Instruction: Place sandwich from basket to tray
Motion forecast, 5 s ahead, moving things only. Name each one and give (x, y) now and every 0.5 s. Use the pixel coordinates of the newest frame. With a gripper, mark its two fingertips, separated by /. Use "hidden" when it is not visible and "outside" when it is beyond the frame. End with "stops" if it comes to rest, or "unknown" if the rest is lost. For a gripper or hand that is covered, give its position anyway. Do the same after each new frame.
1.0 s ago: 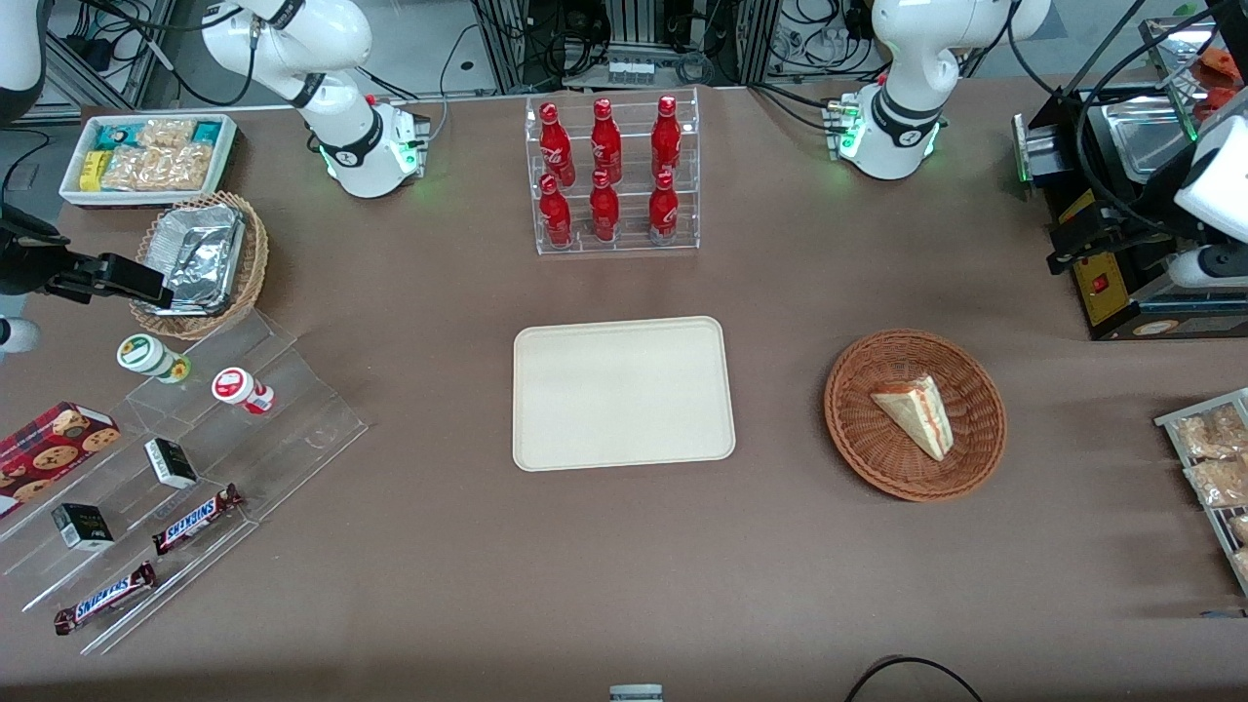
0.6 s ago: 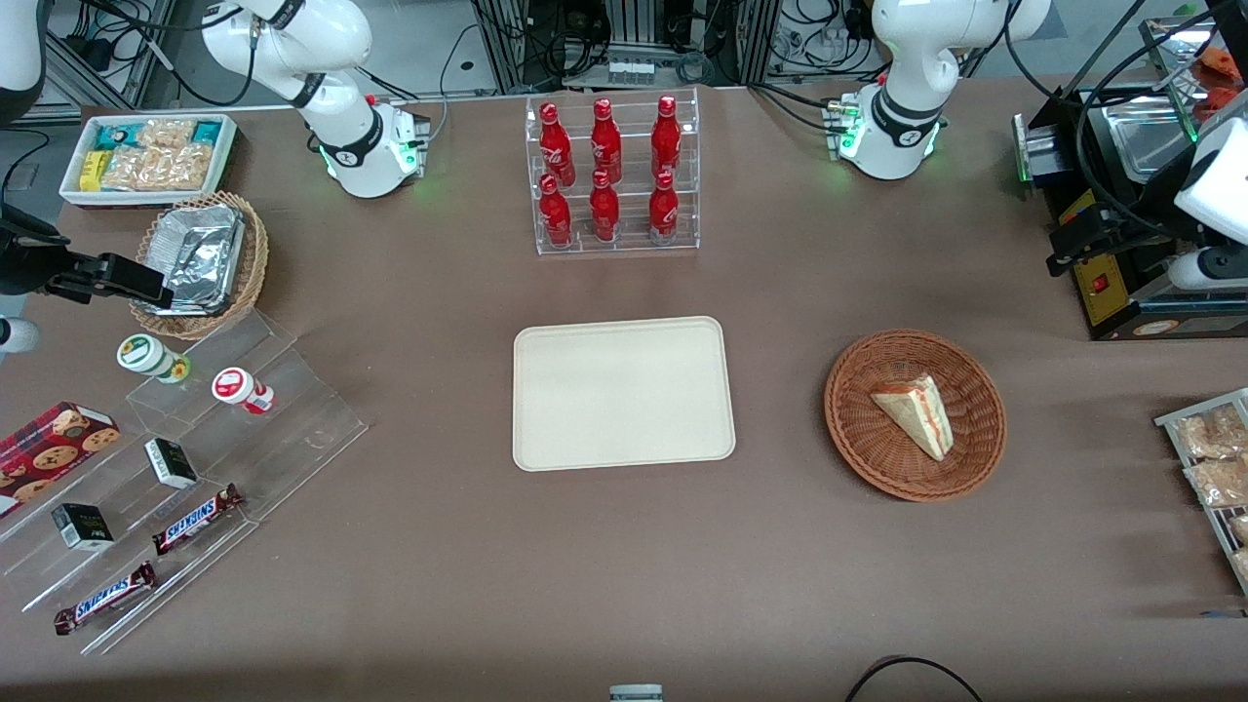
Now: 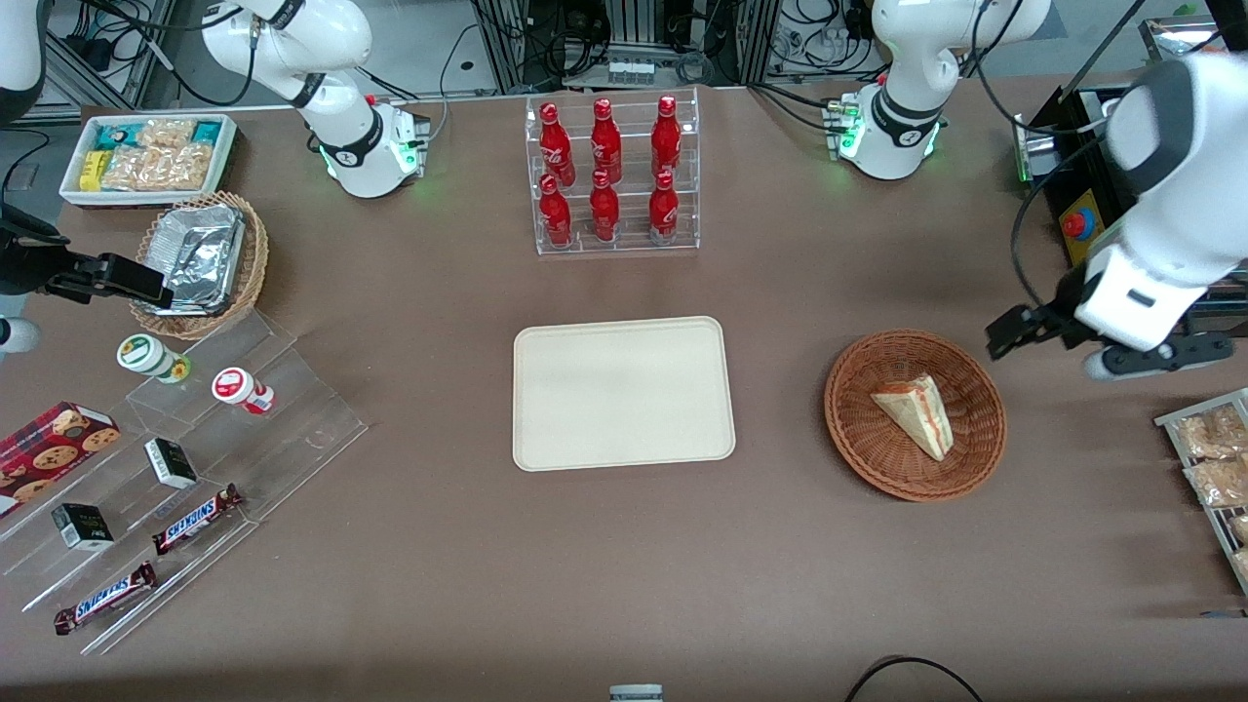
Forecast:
triangular sandwich: (917, 413) (917, 413) (917, 413) (917, 413) (917, 413) (917, 413) (920, 419) (934, 412) (844, 395) (736, 384) (663, 389)
gripper: (994, 353)/(1062, 342) (941, 389)/(987, 362) (925, 391)/(967, 363) (913, 399)/(952, 370) (903, 404)/(942, 375) (899, 410)/(934, 384) (910, 406)/(923, 397) (933, 392)/(941, 387) (844, 370)/(854, 367) (727, 344)/(737, 344) (652, 355)/(661, 355)

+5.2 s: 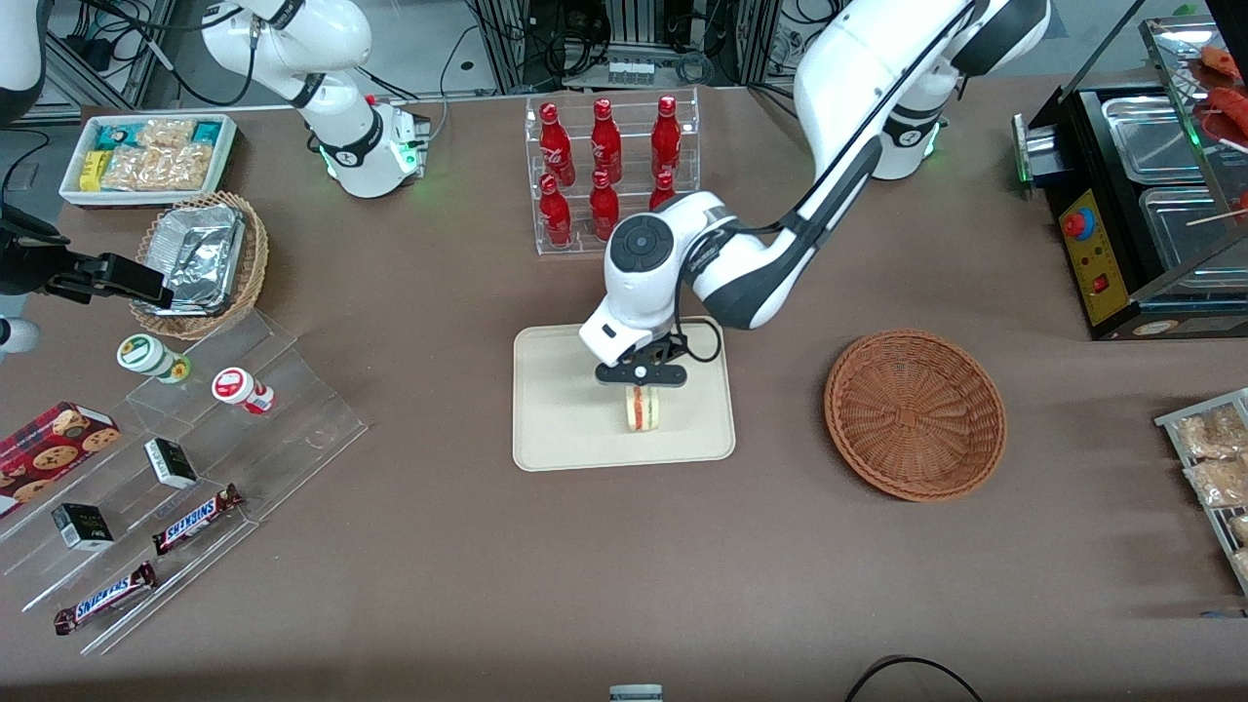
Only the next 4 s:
gripper: (638, 365)/(647, 365) (619, 361)/(627, 361) (617, 363)/(625, 364) (598, 369)/(636, 368) (628, 378)/(687, 363) (725, 345)/(791, 326) (848, 313)/(924, 302) (980, 305)/(1061, 302) (1018, 305)/(1103, 303)

